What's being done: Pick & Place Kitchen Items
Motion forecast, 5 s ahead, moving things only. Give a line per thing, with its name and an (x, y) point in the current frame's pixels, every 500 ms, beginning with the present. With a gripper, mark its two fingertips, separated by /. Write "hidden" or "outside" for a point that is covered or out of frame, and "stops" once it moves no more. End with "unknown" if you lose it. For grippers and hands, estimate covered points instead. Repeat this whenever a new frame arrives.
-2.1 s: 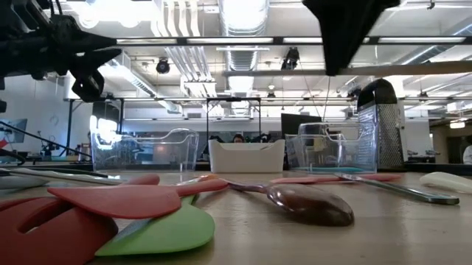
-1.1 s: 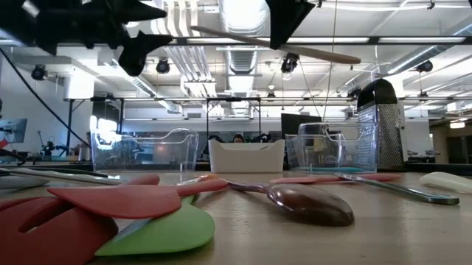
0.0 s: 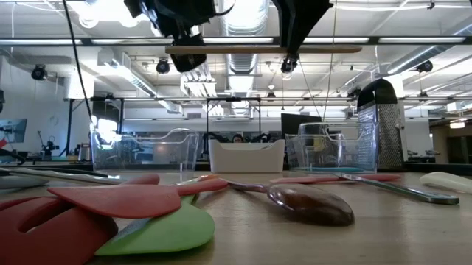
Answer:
wooden slotted spoon: (265, 49) (261, 46) (262, 48) (265, 47) (252, 46) (223, 45) (192, 78) (174, 109) (166, 120) (163, 130) (163, 137)
robot's left gripper: (207, 52)/(200, 25) (228, 59)/(223, 31) (243, 81)/(242, 57) (245, 65)/(244, 63) (238, 70)/(238, 68) (203, 65)/(203, 65) (180, 95)/(180, 94) (158, 125)/(158, 125) (149, 135)/(149, 135) (148, 144)/(149, 144) (148, 157)/(148, 158)
robot's right gripper: (290, 52)/(287, 50) (284, 49)/(281, 47) (284, 49)/(281, 47) (283, 46)/(278, 42) (285, 11)/(280, 5) outside (356, 35)/(357, 33) (360, 40)/(362, 38) (355, 40)/(358, 37) stops

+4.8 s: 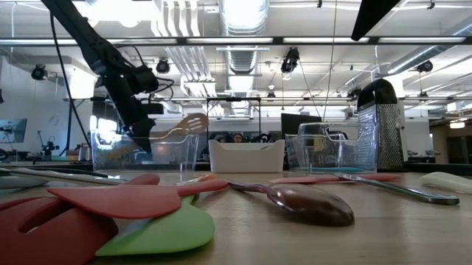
wooden slotted spoon: (164, 136) (162, 139) (155, 142) (154, 144) (153, 146) stops
robot's left gripper: (148, 152)/(148, 152) (147, 158)/(147, 159) (142, 154)/(144, 156) (140, 120)/(144, 120) (149, 56)/(150, 46) (127, 31)/(125, 15) (97, 57)/(90, 41) (55, 94)/(44, 81) (44, 116)/(29, 106) (38, 157)/(21, 155) (38, 181)/(20, 182)
robot's right gripper: (354, 40)/(357, 37) (354, 40)/(357, 37) (354, 40)/(358, 38) (354, 40)/(358, 38) (355, 40)/(357, 37) (354, 40)/(357, 37) (351, 39)/(354, 36) (346, 39)/(349, 36) (344, 38)/(348, 36) stops

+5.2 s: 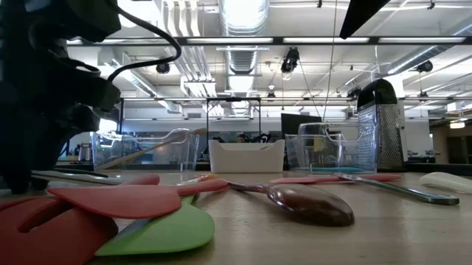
metal table knife: (53, 175) (73, 129) (127, 68) (190, 18) hidden (262, 31) (268, 27) (272, 24) (274, 24) (292, 29) (295, 53)
robot's left gripper: (35, 189)/(18, 192) (39, 168)/(36, 168) (146, 75)/(146, 74) (206, 10)/(205, 8) (235, 1)/outside (269, 20)/(269, 19) (276, 13)/(277, 11) (280, 5)/(280, 3) (280, 6)/(281, 5) (279, 18)/(284, 9) (245, 11)/outside
robot's right gripper: (342, 38)/(346, 35) (342, 38)/(346, 35) (340, 37)/(344, 34) (319, 1)/(330, 1) outside outside outside outside (263, 0)/(265, 1) outside (291, 32)/(292, 32)

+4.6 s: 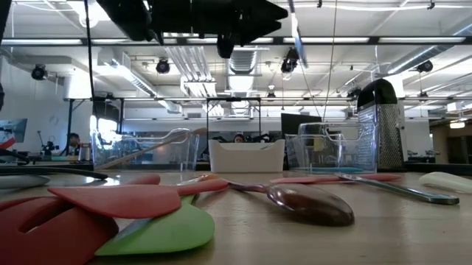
metal table knife: (296, 29) (295, 59) (289, 86) (273, 109) (257, 132) (253, 138) (253, 141) (252, 146) (251, 151) hidden hidden
robot's left gripper: (277, 24)/(283, 13) (232, 9)/outside (202, 23)/(199, 8) (201, 20)/(196, 3) (199, 13)/outside stops
robot's right gripper: outside (289, 45)/(290, 45) (265, 90)/(265, 90) (261, 118)/(260, 118) (255, 127)/(254, 126) (250, 133)/(249, 133) (253, 145)/(252, 144) (253, 150)/(252, 150) (251, 151)/(249, 149) (247, 150)/(245, 148) (247, 143)/(243, 139)

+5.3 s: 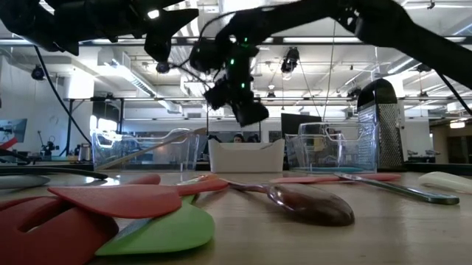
robot's left gripper: (198, 11)/outside (198, 11)/outside (198, 15)/outside (193, 25)/(186, 9) (186, 42)/(181, 25) (174, 58)/(167, 41) (170, 12)/outside (190, 92)/(198, 68) (171, 120)/(182, 98) (175, 158)/(188, 139) (162, 200)/(174, 185)
robot's right gripper: (244, 124)/(241, 120) (266, 66)/(266, 66) outside outside/(343, 1) outside/(279, 2) (326, 43)/(323, 46) (366, 54)/(363, 55) (398, 47)/(396, 48) (408, 66)/(407, 67) (412, 68)/(411, 70) (412, 68)/(411, 70)

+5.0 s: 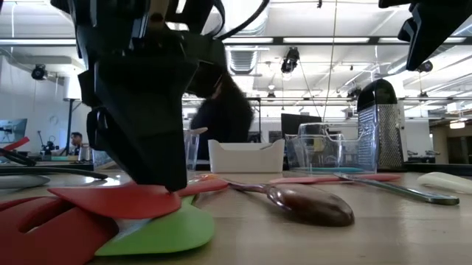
red silicone spatula: (139, 198) (155, 185) (172, 173) (189, 139) (205, 100) (222, 61) (218, 63) (217, 65) (217, 67) (242, 76) (292, 79)
dark brown wooden spoon: (296, 200) (347, 198) (397, 196) (407, 196) stops
red slotted spoon: (65, 222) (59, 219) (53, 216) stops
robot's left gripper: (162, 200)/(174, 185) (166, 209)/(172, 199) (176, 175)/(177, 174) (193, 101)/(194, 100) (189, 90)/(189, 90) (203, 66)/(203, 66) (200, 69)/(200, 68) (197, 70)/(197, 69) (198, 69)/(197, 69) (197, 72)/(192, 68) (193, 61)/(194, 60)
robot's right gripper: (412, 68)/(411, 70) (412, 68)/(411, 70) (412, 68)/(410, 70) (406, 64)/(405, 66) (356, 13)/(355, 17) (309, 1)/(306, 14) (271, 30)/(267, 39) (269, 69)/(266, 73) (270, 71)/(270, 71) (289, 78)/(289, 79) (332, 74)/(332, 73)

